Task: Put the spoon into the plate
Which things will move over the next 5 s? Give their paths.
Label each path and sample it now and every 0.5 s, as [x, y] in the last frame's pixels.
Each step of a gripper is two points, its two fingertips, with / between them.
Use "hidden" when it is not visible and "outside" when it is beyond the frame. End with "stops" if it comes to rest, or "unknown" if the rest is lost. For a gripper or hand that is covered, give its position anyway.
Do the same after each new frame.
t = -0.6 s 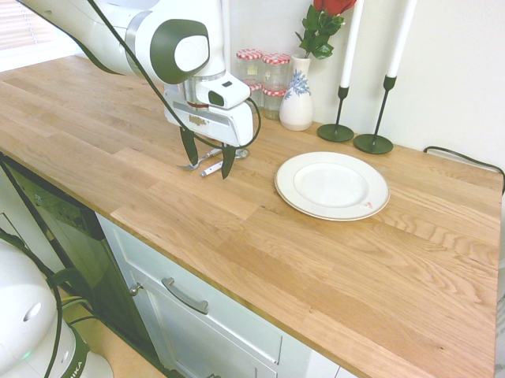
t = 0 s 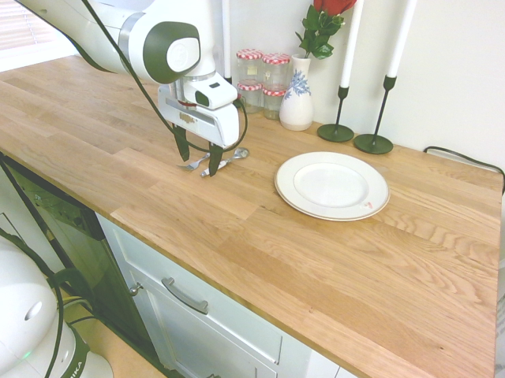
spoon with white handle: [226, 161] [226, 161] [226, 161] [226, 161] [226, 161] [224, 161] [222, 160] [223, 158] [239, 147] [275, 140] [312, 159]
gripper: [212, 173]/[188, 159] [218, 164]/[194, 153] [224, 169]/[202, 158] [231, 174]/[209, 163] [231, 174]/[209, 162] [223, 170]/[211, 163] [215, 166]/[210, 163] [214, 164]/[213, 164] [223, 148]/[222, 148] [267, 143]/[266, 142] [308, 168]/[306, 167]

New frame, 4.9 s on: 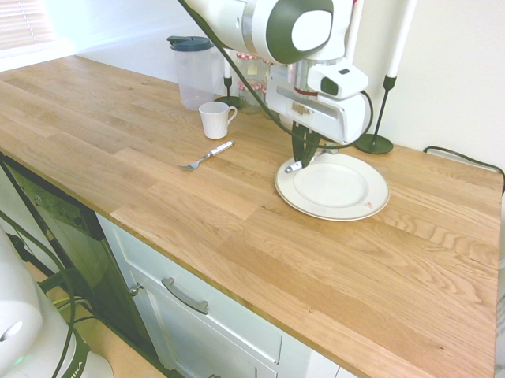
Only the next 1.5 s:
spoon with white handle: [312, 158] [317, 166] [321, 175] [326, 183]
gripper: [303, 164]/[302, 163] [317, 183]/[315, 182] [317, 183]/[316, 182] [320, 185]/[314, 182]

